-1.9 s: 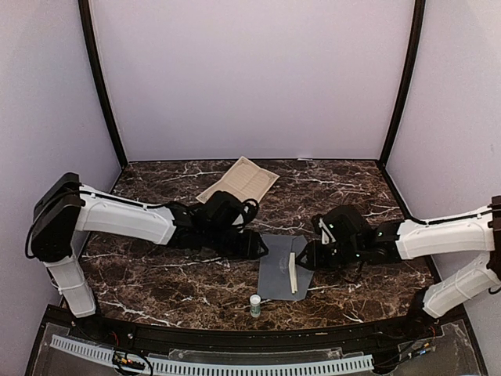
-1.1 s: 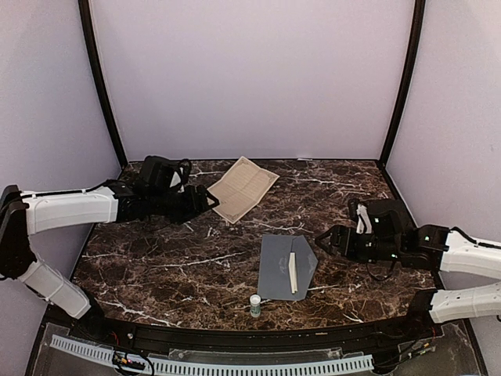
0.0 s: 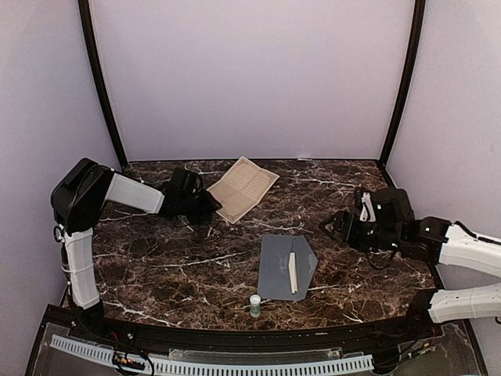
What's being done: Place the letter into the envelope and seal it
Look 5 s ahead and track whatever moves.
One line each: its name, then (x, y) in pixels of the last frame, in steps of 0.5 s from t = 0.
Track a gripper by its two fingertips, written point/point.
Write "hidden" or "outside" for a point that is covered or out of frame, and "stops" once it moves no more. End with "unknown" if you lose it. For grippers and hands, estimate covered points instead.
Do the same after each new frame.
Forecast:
cream letter paper: (238, 189) (240, 188) (241, 187) (229, 207) (218, 228) (214, 244) (214, 245) (215, 246) (215, 245) (215, 243) (215, 239)
robot's left gripper: (211, 214)/(220, 206) (214, 210)/(218, 205) (215, 208)/(215, 207) (204, 218)/(204, 217) (190, 232)/(190, 232) (180, 254)/(180, 254) (179, 256)/(182, 254) (178, 260)/(185, 254) stops
robot's right gripper: (321, 225)/(341, 234) (324, 220)/(345, 230) (326, 219)/(347, 228) (322, 222)/(344, 230) (319, 222)/(339, 230) (305, 235)/(323, 240) (275, 240)/(293, 244) (263, 240)/(281, 244) (263, 242)/(278, 247) (254, 237)/(265, 241) (248, 230)/(249, 230)

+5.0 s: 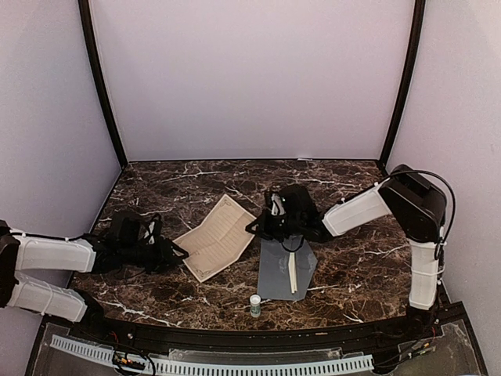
cream letter paper: (215, 239) (247, 200) (271, 201) (262, 234) (266, 234) (267, 237) (264, 244) (261, 250) (265, 250) (268, 244) (261, 250)
robot's left gripper: (180, 261)/(187, 254) (159, 231)/(174, 221) (161, 193)/(169, 187) (207, 225)/(211, 229) (217, 227)/(223, 236) (220, 221)/(229, 228) (225, 231)/(225, 235) (224, 238)/(224, 241) (227, 242)/(227, 244) (235, 244)/(236, 246) (236, 242)/(236, 243)
robot's right gripper: (248, 228)/(248, 228) (263, 183)/(264, 183) (287, 183)/(287, 183) (295, 214)/(295, 214) (303, 215)/(303, 215) (312, 217)/(312, 217) (310, 219)/(310, 219) (308, 219)/(307, 219) (309, 218)/(309, 218) (312, 220)/(312, 220) (311, 223)/(310, 222)

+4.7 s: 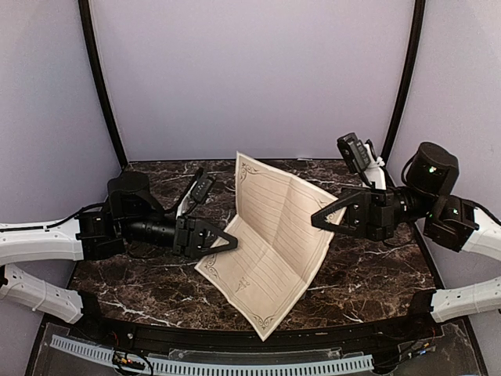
cream letter paper: (267, 245) (257, 254) (247, 263) (233, 268) (220, 270) (222, 277) (226, 286) (230, 288) (248, 269) (262, 245) (259, 226)
robot's left gripper: (236, 242)/(236, 244) (234, 241)/(234, 242) (228, 240)/(228, 241) (224, 246)/(224, 247) (226, 254)/(225, 255) (226, 259)/(226, 259) (229, 263)/(229, 263) (231, 263)/(231, 263) (222, 229)/(223, 233) (197, 221)/(198, 217) (223, 239)/(220, 236)
robot's right gripper: (312, 220)/(312, 220) (310, 222)/(310, 221) (323, 215)/(313, 209) (316, 199)/(318, 197) (283, 250)/(281, 242) (258, 271)/(257, 259) (255, 282)/(252, 275) (250, 282)/(250, 281) (258, 261)/(258, 261) (279, 233)/(279, 233) (275, 219)/(275, 219)

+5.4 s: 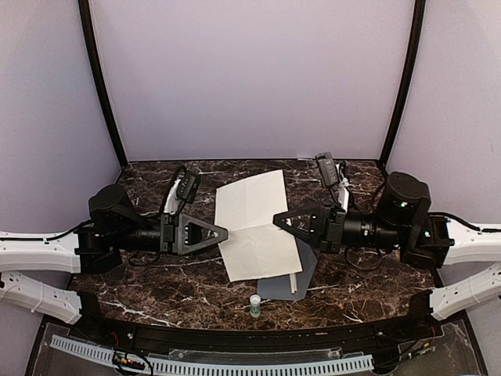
cream letter paper: (257, 227) (253, 229) (253, 243) (254, 250) (253, 245) (246, 222) (241, 218) (238, 220) (236, 220) (236, 223) (237, 225)
robot's left gripper: (231, 237)/(227, 235) (231, 234)/(230, 234) (233, 248)/(233, 248) (235, 256)/(234, 256) (235, 259)/(234, 259) (226, 227)/(225, 227) (219, 219)/(218, 219) (218, 221)/(218, 221) (216, 218)/(216, 218) (215, 220)/(215, 220) (215, 225)/(215, 225)
robot's right gripper: (274, 219)/(274, 219) (276, 221)/(277, 218) (281, 209)/(283, 209) (280, 207)/(282, 206) (281, 200)/(282, 200) (271, 221)/(274, 219) (272, 233)/(272, 233) (280, 236)/(279, 234) (277, 247)/(277, 247) (278, 248)/(278, 247) (265, 240)/(265, 238)

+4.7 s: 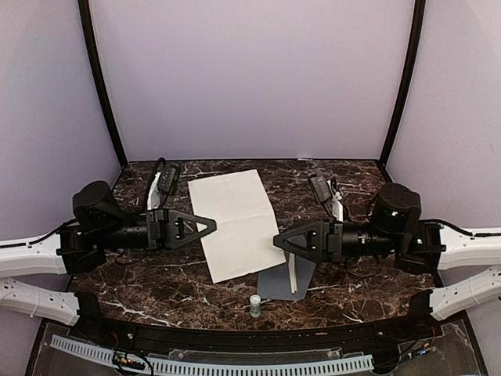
cream letter paper: (236, 225) (238, 225) (253, 233) (276, 235) (277, 249) (267, 274) (264, 283) (262, 286) (262, 285) (250, 256) (246, 228)
robot's left gripper: (215, 225)/(215, 225) (217, 227)/(217, 227) (219, 226)/(218, 226) (192, 212)/(200, 211) (212, 204)/(225, 208) (247, 242)/(252, 254) (253, 262)/(255, 269) (255, 271)/(256, 275) (256, 274)/(256, 274) (241, 246)/(241, 247) (231, 215)/(231, 215)
robot's right gripper: (275, 242)/(274, 239) (263, 240)/(263, 240) (271, 231)/(271, 231) (293, 223)/(293, 223) (290, 237)/(290, 237) (279, 259)/(279, 259) (276, 268)/(276, 268) (274, 270)/(274, 270) (273, 271)/(273, 270) (297, 240)/(299, 231) (278, 250)/(282, 246)

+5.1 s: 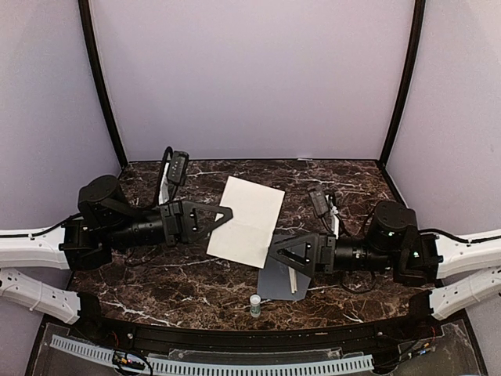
cream letter paper: (246, 222) (247, 226) (252, 225) (260, 221) (262, 221) (267, 219) (263, 234) (249, 262) (249, 262) (249, 262) (254, 232)
robot's left gripper: (231, 213)/(231, 213) (233, 217)/(233, 217) (234, 222)/(232, 224) (230, 236)/(229, 237) (230, 239)/(230, 240) (231, 243)/(231, 243) (232, 237)/(232, 242) (235, 230)/(235, 232) (232, 227)/(232, 230) (229, 228)/(229, 231) (235, 246)/(233, 250)
robot's right gripper: (270, 251)/(275, 247) (262, 233)/(263, 232) (269, 226)/(269, 226) (274, 223)/(274, 223) (277, 223)/(277, 223) (281, 221)/(281, 221) (278, 236)/(279, 236) (263, 262)/(263, 262) (263, 262)/(263, 262) (263, 261)/(263, 261) (269, 232)/(269, 232)

